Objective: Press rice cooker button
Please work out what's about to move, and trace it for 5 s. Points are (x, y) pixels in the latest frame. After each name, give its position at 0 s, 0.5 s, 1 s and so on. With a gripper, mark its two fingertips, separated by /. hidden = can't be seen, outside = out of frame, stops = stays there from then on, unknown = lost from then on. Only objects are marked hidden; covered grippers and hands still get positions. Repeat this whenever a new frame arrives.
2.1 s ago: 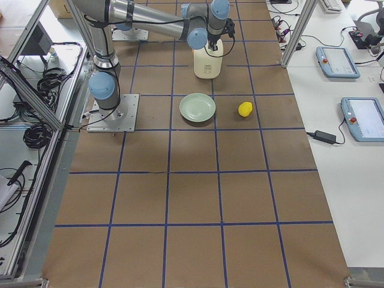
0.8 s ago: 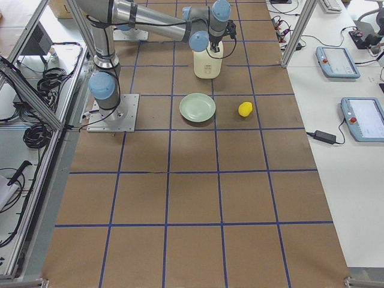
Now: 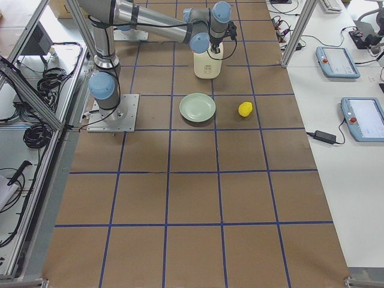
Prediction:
cream rice cooker: (208, 57) (208, 57) (208, 57) (208, 56) (208, 53) (208, 50) stops
black robot gripper: (216, 53)/(217, 53) (216, 53)/(217, 53) (216, 53)/(218, 53) (216, 51)/(217, 51) (215, 46)/(216, 46) (214, 42)/(215, 42) (212, 44)/(213, 44) (210, 50)/(211, 50) stops

